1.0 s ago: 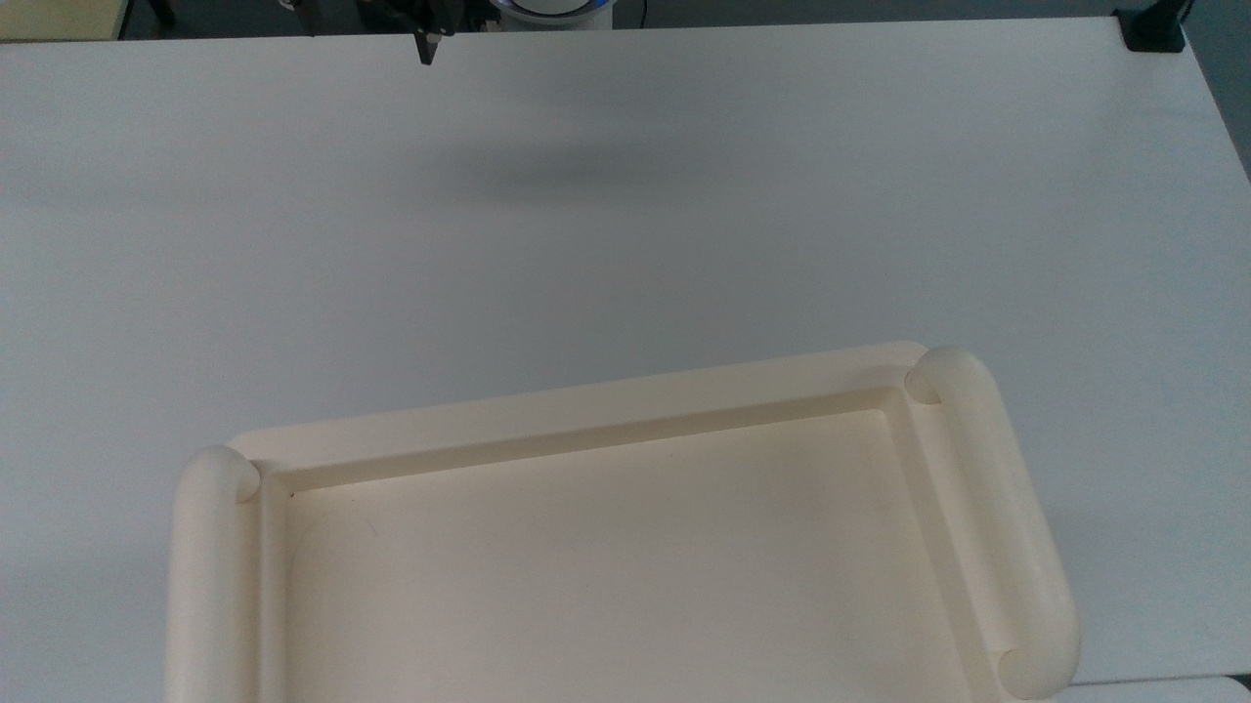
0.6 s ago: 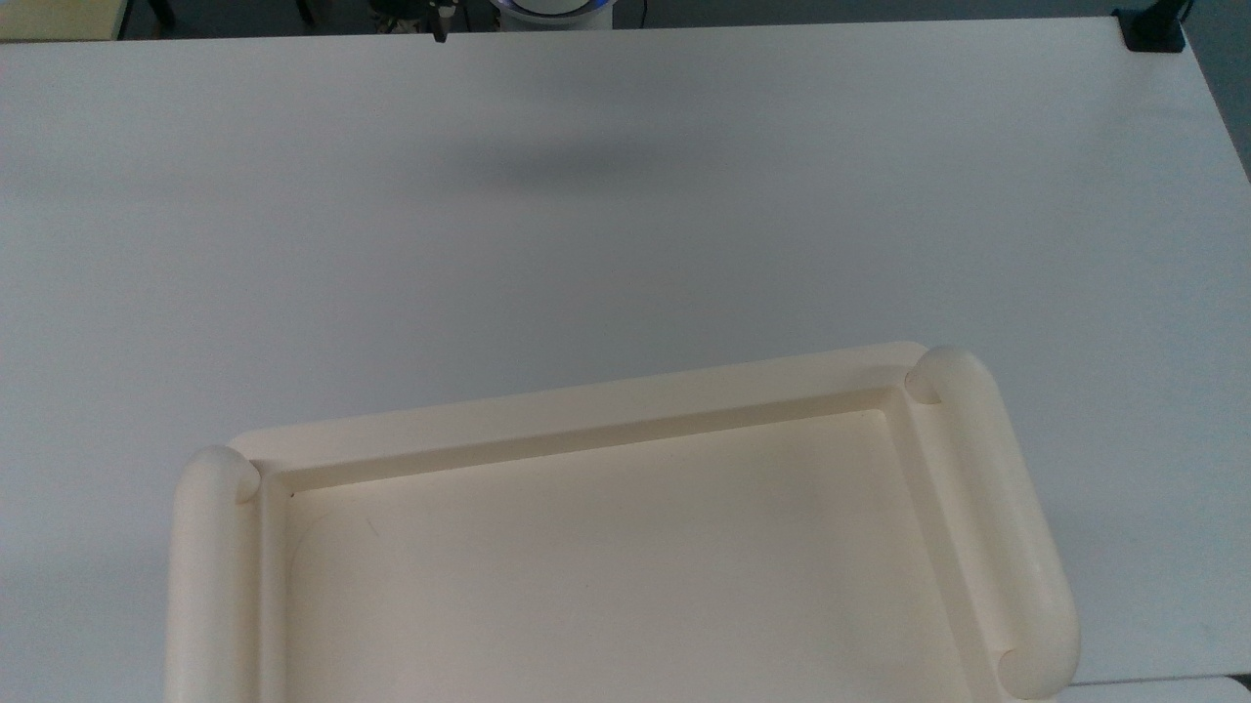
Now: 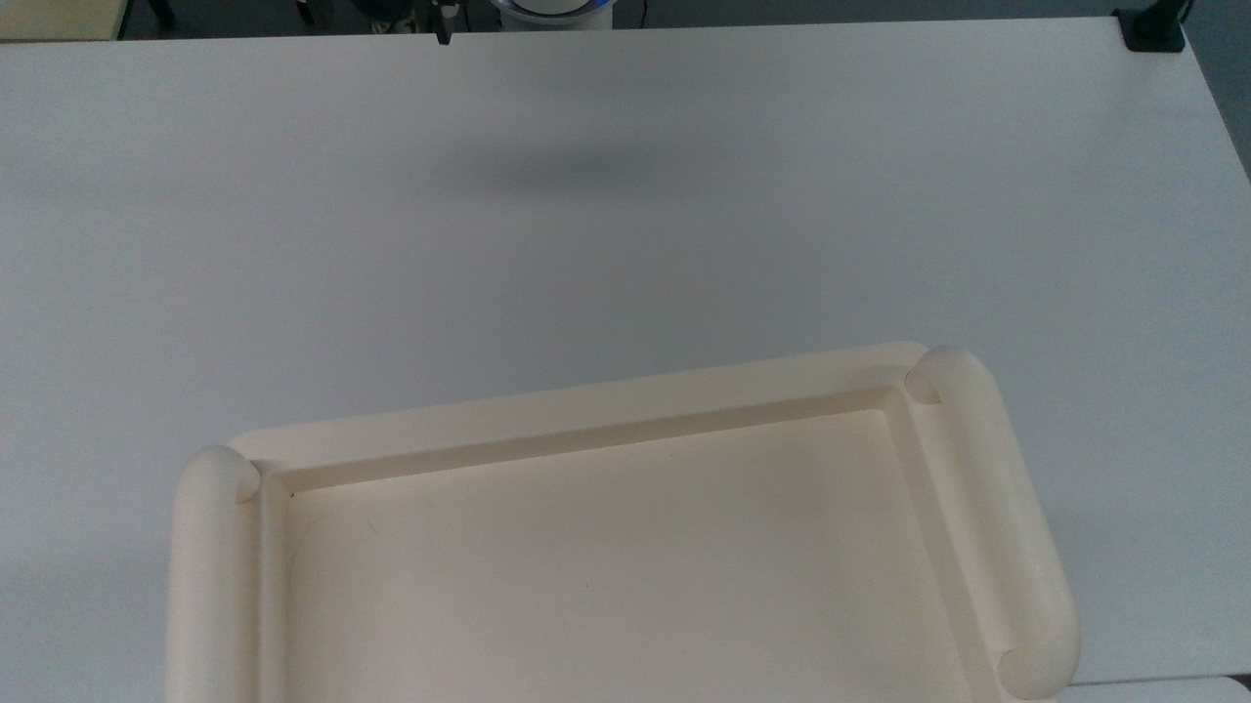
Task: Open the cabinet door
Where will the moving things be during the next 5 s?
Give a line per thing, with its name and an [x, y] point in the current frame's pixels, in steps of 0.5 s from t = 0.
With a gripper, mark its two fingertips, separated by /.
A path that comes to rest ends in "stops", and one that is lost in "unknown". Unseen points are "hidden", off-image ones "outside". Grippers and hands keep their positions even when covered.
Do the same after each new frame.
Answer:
cream cabinet door: hidden hidden hidden hidden hidden hidden hidden hidden [536, 374] [452, 323] [399, 311]
gripper: [333, 32]/[442, 45] [374, 118]/[488, 125] [517, 245]/[640, 238] [654, 362]/[786, 351] [709, 412]/[819, 403] [748, 431]/[804, 426] [768, 430]/[790, 429] [749, 376]/[770, 376] [638, 242]/[668, 244] [421, 104]/[530, 130] [393, 40]/[502, 63]

